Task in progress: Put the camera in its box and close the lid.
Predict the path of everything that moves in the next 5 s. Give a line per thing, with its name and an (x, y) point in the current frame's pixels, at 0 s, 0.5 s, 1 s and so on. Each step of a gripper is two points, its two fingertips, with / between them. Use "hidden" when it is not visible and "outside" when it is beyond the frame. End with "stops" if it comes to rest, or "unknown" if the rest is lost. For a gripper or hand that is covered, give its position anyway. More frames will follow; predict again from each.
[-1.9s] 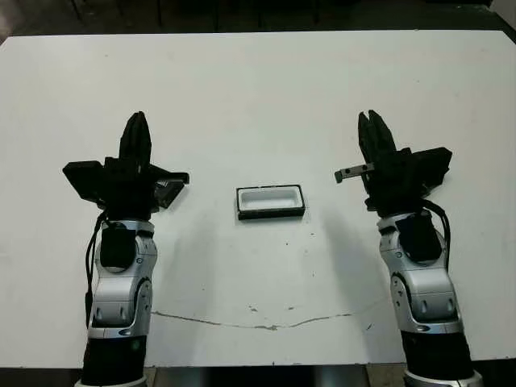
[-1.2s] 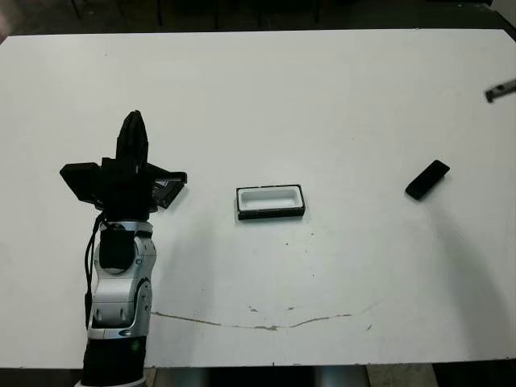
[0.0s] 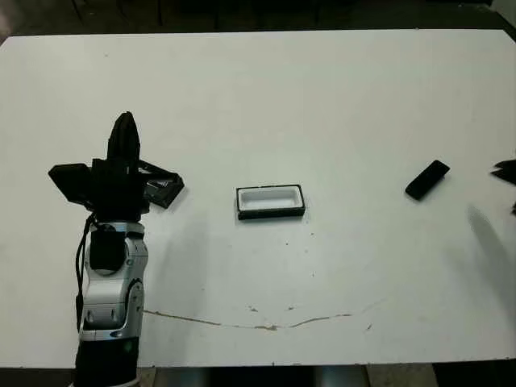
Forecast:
black rectangular camera: (427, 180) (427, 180) (427, 180) (427, 180) (416, 177) (400, 173) (393, 178) (385, 182) (381, 185) stops
right gripper: (490, 173)/(493, 165) (464, 182)/(468, 176) (446, 183)/(451, 177) (446, 180)/(451, 173) (430, 173)/(434, 167) (405, 167)/(409, 161) (393, 167)/(396, 161) (381, 167)/(384, 161) (383, 166)/(387, 159) (401, 171)/(405, 165) (407, 181)/(411, 174)

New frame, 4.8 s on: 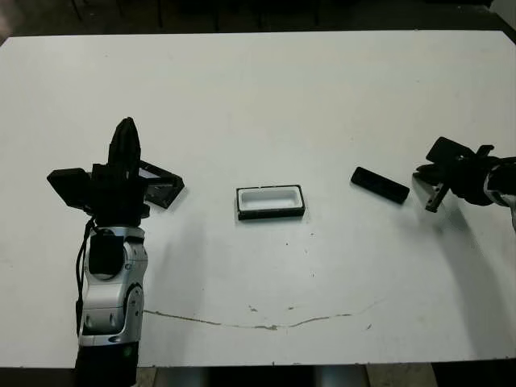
right gripper: (412, 175)/(416, 168) (403, 187)/(406, 180) (409, 187)/(412, 181) (418, 163)/(423, 158) (403, 150)/(413, 139) (389, 172)/(409, 148) (376, 194)/(404, 158) (368, 210)/(400, 171) (364, 210)/(398, 178) (367, 203)/(389, 183) (373, 201)/(386, 184)

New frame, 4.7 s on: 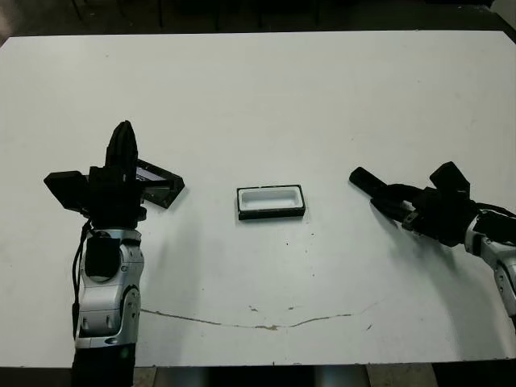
black rectangular camera: (377, 189) (377, 188) (366, 143) (314, 124) (290, 159) (281, 180) (273, 191) (273, 194) (269, 195) (267, 196) (268, 186)
right gripper: (371, 201)/(385, 185) (375, 202)/(387, 184) (364, 159)/(377, 139) (316, 139)/(325, 116) (296, 170)/(297, 147) (289, 190)/(287, 168) (282, 200)/(278, 177) (283, 203)/(280, 181) (278, 204)/(275, 183) (275, 205)/(272, 184) (285, 173)/(289, 135)

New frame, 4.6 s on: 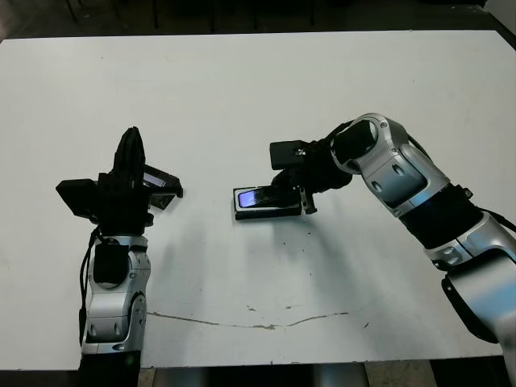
black rectangular camera: (267, 196) (268, 183) (270, 170) (270, 165) (270, 165) (270, 165) (270, 165) (270, 165) (269, 164) (268, 163) (273, 155)
left gripper: (131, 128)/(135, 127) (131, 127)/(136, 126) (131, 126)/(136, 125) (131, 126)/(136, 125) (130, 140)/(135, 138) (129, 148)/(134, 147) (128, 154)/(133, 153) (128, 160)/(133, 159) stops
right gripper: (274, 205)/(272, 184) (288, 165)/(293, 122) (302, 125)/(315, 61) (300, 97)/(329, 34) (306, 125)/(320, 72) (301, 147)/(307, 98) (291, 164)/(292, 114) (280, 181)/(277, 131) (273, 174)/(279, 142) (271, 170)/(277, 148) (277, 163)/(278, 144)

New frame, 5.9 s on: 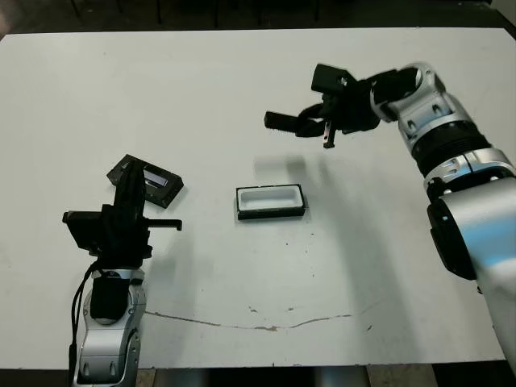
black rectangular camera: (291, 124) (289, 142) (287, 161) (284, 179) (283, 187) (282, 186) (281, 188) (280, 191) (280, 193) (280, 195) (274, 197)
left gripper: (134, 161)/(139, 160) (137, 158)/(143, 157) (142, 156)/(147, 156) (147, 155)/(152, 155) (150, 155)/(155, 154) (150, 155)/(155, 155) (149, 157)/(154, 156) (147, 158)/(152, 158) (147, 160)/(152, 159) (149, 164)/(154, 164) (150, 166)/(155, 166)
right gripper: (295, 135)/(299, 115) (297, 152)/(296, 132) (297, 170)/(294, 149) (296, 187)/(292, 167) (296, 194)/(291, 174) (295, 192)/(290, 173) (294, 194)/(288, 175) (293, 197)/(288, 178) (294, 199)/(288, 180) (292, 202)/(287, 183) (285, 204)/(281, 185)

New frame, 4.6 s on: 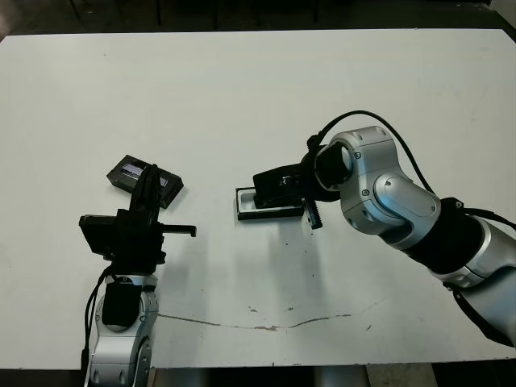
black rectangular camera: (280, 196) (272, 197) (268, 198) (269, 198) stops
right gripper: (292, 203)/(287, 184) (283, 205)/(279, 185) (279, 206)/(274, 185) (282, 208)/(272, 178) (290, 191)/(276, 143) (300, 142)/(292, 74) (303, 128)/(325, 78) (289, 153)/(303, 135) (284, 175)/(288, 168) (285, 191)/(290, 183) (290, 202)/(294, 193)

